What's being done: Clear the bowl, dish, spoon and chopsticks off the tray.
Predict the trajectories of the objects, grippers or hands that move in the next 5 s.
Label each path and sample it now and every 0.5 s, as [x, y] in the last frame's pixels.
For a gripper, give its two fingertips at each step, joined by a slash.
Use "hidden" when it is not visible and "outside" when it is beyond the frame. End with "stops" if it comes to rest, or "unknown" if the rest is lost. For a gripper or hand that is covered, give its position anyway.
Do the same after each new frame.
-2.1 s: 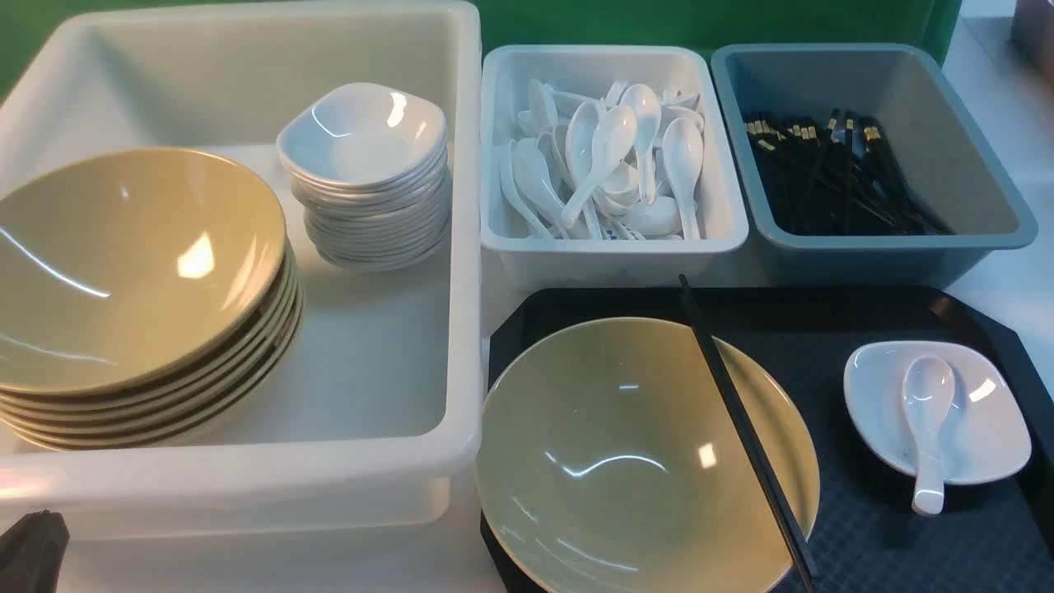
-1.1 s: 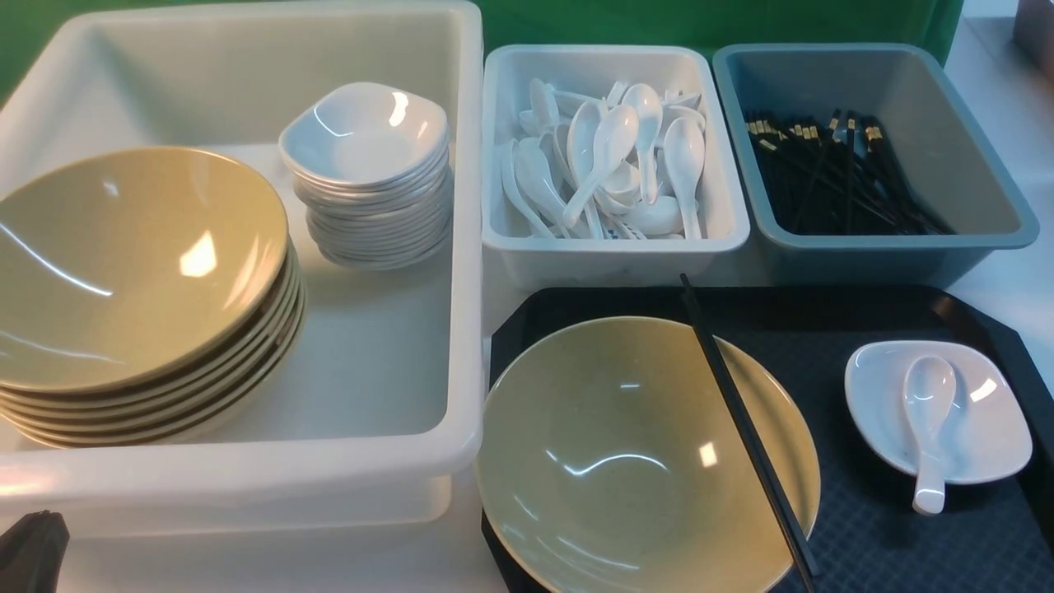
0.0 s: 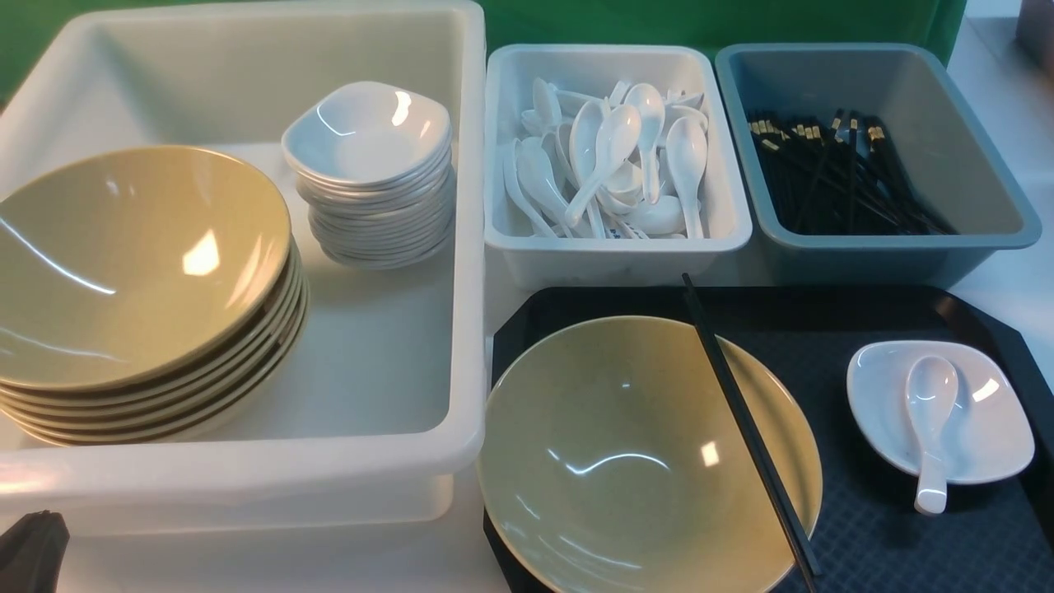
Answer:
black chopsticks: [751, 435] [751, 435] [751, 435] [751, 435] [751, 435] [751, 435] [751, 435] [786, 351] [843, 212] [876, 138] [870, 161]
robot's left gripper: [50, 532]/[50, 532] [93, 501]/[93, 501] [100, 472]/[100, 472] [73, 343]/[73, 343] [164, 329]/[164, 329] [428, 446]/[429, 446] [408, 427]/[409, 428] [412, 420]/[412, 421] [417, 413]/[417, 414] [551, 319]/[552, 319] [553, 329]/[553, 330]
robot's right gripper: outside outside outside outside [1018, 371]/[1021, 368] [771, 404]/[801, 379] [730, 399]/[790, 364] [722, 409]/[761, 389] [773, 316]/[786, 309] outside [868, 119]/[906, 122]

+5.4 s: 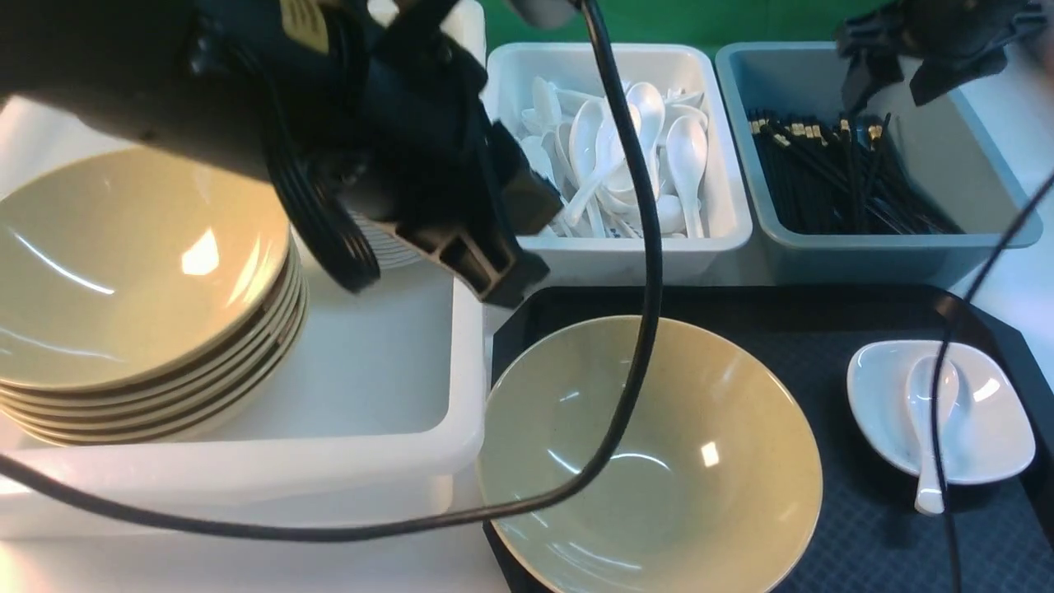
white soup spoon: [930, 430] [930, 430] [930, 430] [932, 431] [852, 279] [766, 116] [709, 134] [688, 173] stops
large tan bowl: [651, 461] [651, 461] [651, 461] [651, 461] [651, 461] [651, 461] [651, 461] [651, 461] [651, 461] [665, 461] [576, 394]
robot's left gripper: [538, 208]/[538, 209] [502, 267]/[503, 267] [479, 359]/[479, 359] [479, 360]/[479, 360] [478, 352]/[478, 352] [397, 331]/[398, 332] [393, 368]/[394, 369] [499, 308]/[513, 319] [595, 286]/[632, 330] [588, 342]/[618, 380] [638, 263]/[639, 264]
robot's right gripper: [884, 91]/[948, 91] [985, 359]/outside [922, 390]/[994, 403] [914, 433]/[969, 442] [932, 415]/[958, 417] [815, 83]/[839, 80] [679, 78]/[722, 81] outside [1005, 217]/outside [1045, 227]/outside [1034, 193]/outside

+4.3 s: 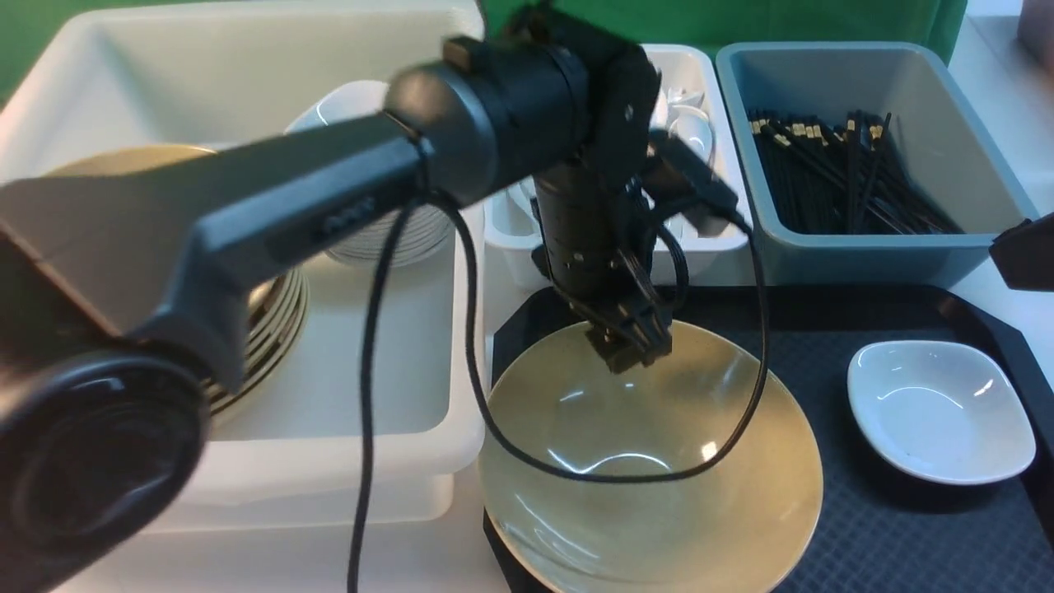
large tan bowl: [651, 461] [695, 460] [340, 263] [136, 194] [108, 239] [112, 252] stops
small white dish: [940, 412] [940, 412] [940, 412] [940, 412] [940, 412] [940, 412] [940, 412] [940, 412] [948, 418] [879, 272] [470, 62]
robot's left gripper: [592, 320]/[625, 361] [629, 348]/[632, 352] [363, 87]/[365, 87] outside outside outside [602, 234]/[602, 234] [828, 347]/[861, 378] [863, 380]/[909, 406] [876, 266]/[878, 267] outside
robot's right gripper: [1049, 239]/outside [1040, 201]/outside [985, 204]/[1052, 170] [934, 208]/[994, 173] [933, 209]/[992, 173] [930, 211]/[989, 174] outside outside outside outside [985, 241]/[989, 238]

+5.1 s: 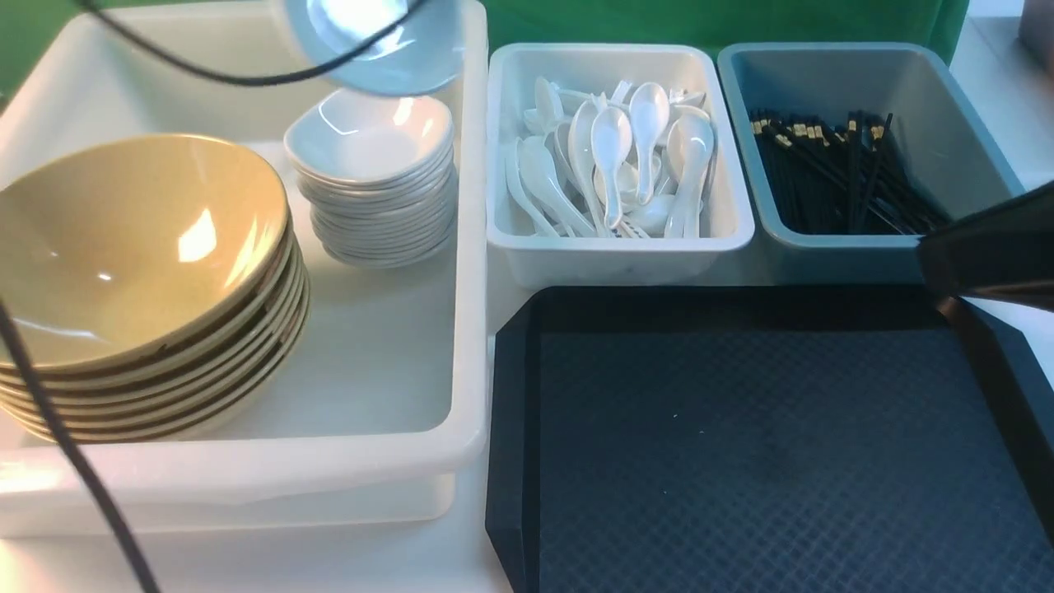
small white dish: [372, 18] [374, 90] [370, 118] [367, 127] stops
robot's left gripper: outside [319, 74]/[320, 74] [301, 80]/[338, 80] outside outside outside outside stops
robot's right gripper: [968, 237]/[973, 234] [960, 207]/[964, 204] [959, 208]/[965, 205] [970, 193]/[975, 190] [1007, 132]/[1013, 128] outside outside outside outside outside outside

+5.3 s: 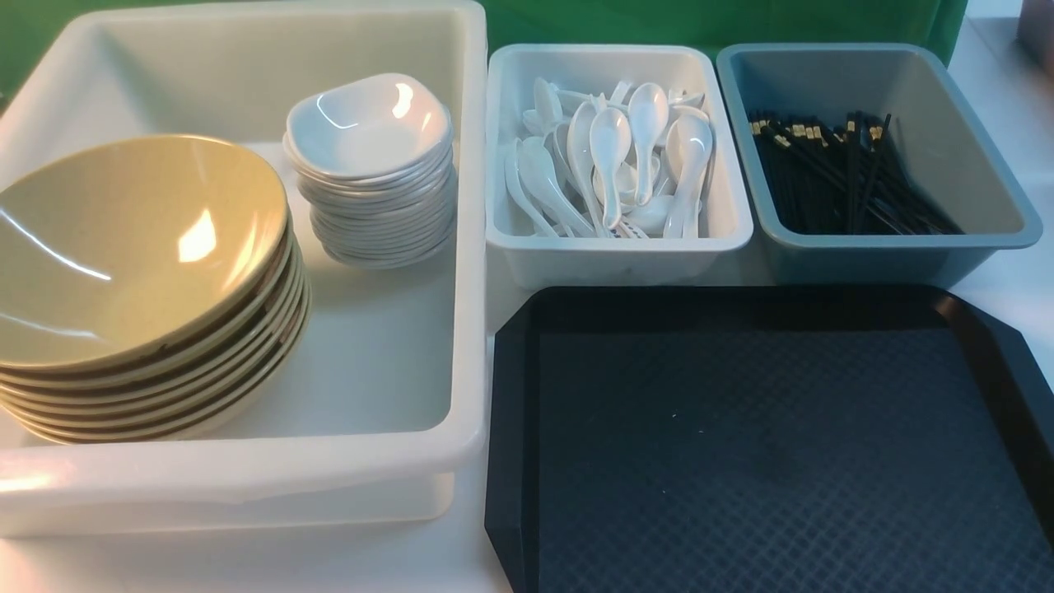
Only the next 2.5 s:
robot's left gripper: outside [0, 440]/[0, 440] [49, 530]/[49, 530] stops

